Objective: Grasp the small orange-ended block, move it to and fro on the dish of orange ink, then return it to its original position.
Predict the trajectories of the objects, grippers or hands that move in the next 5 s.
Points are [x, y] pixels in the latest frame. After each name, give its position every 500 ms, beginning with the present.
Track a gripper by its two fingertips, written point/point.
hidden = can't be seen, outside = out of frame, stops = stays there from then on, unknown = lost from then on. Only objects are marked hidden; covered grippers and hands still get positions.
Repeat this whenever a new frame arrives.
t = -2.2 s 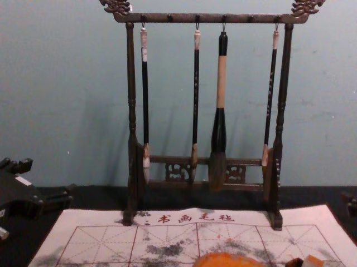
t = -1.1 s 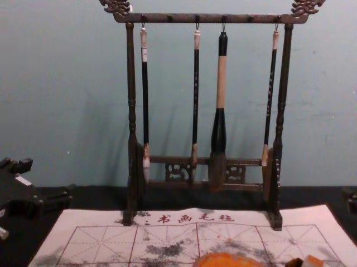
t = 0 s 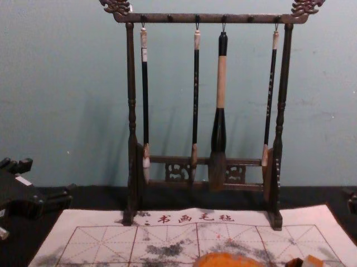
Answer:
robot's right gripper: [348, 191]/outside [347, 188]/outside [341, 184]/outside [320, 237]/[351, 196] outside/[335, 236] outside/[326, 240] outside/[325, 239] outside/[322, 242] outside/[317, 251] [314, 263]/[316, 259] [314, 263]/[316, 259]

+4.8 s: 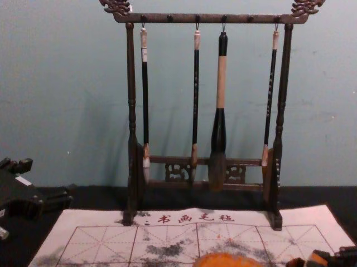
small orange-ended block: [313, 263] [313, 258] [314, 251] [302, 236] [286, 218] [263, 223] [240, 241] [231, 248] [226, 253] [237, 253] [248, 253]
robot's right gripper: [314, 263]/[316, 259] [316, 254]/[319, 250] [320, 240]/[322, 236] [325, 211]/[328, 207] [300, 200]/[303, 196] [260, 207]/[263, 203] [237, 230]/[240, 226] [224, 242]/[227, 237] [222, 243]/[224, 238] [232, 238]/[235, 234] [248, 238]/[250, 234]

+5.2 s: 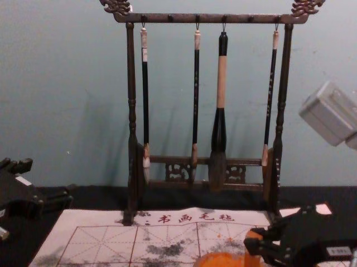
small orange-ended block: [253, 253] [245, 254] [237, 256] [229, 258] [225, 254] [226, 251] [241, 251] [255, 256] [245, 259] [230, 257] [227, 253]
robot's right gripper: [251, 242]/[254, 238] [249, 251]/[252, 246] [238, 250]/[241, 245] [226, 250]/[228, 246] [218, 248]/[221, 243] [223, 238]/[226, 233] [239, 239]/[242, 235] [253, 246]/[256, 242] [244, 254]/[246, 249] [226, 247]/[228, 242] [219, 245]/[221, 241]

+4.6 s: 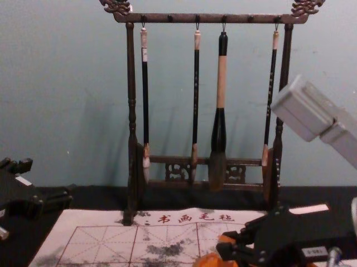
small orange-ended block: [226, 256] [228, 252] [235, 249] [248, 252] [248, 257] [235, 258] [225, 256] [229, 253] [237, 253] [252, 251] [278, 245]
robot's right gripper: [223, 246]/[226, 242] [220, 244]/[222, 240] [234, 235]/[236, 230] [249, 239]/[251, 235] [247, 252]/[249, 248] [231, 251]/[233, 247] [221, 249]/[224, 244] [227, 239]/[230, 235] [239, 241]/[241, 236] [242, 235]/[245, 231] [270, 207]/[273, 204]

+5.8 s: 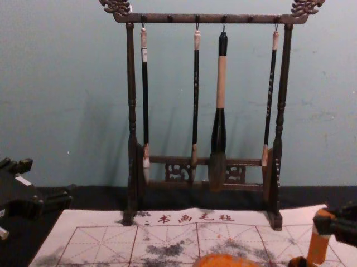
small orange-ended block: [320, 236] [317, 247] [308, 253] [303, 257] [300, 260] [299, 260] [304, 261] [318, 261] stops
robot's right gripper: [321, 220]/[324, 216] [319, 234]/[322, 231] [307, 242]/[310, 239] [301, 252]/[304, 248] [299, 257]/[302, 253] [299, 257]/[301, 252] [295, 259]/[302, 249] outside/[306, 241] outside/[311, 236] [284, 258]/[312, 221] [339, 182]/outside

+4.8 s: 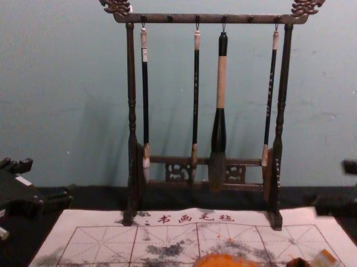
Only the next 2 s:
robot's right gripper: [309, 194]/[347, 164] outside outside stops

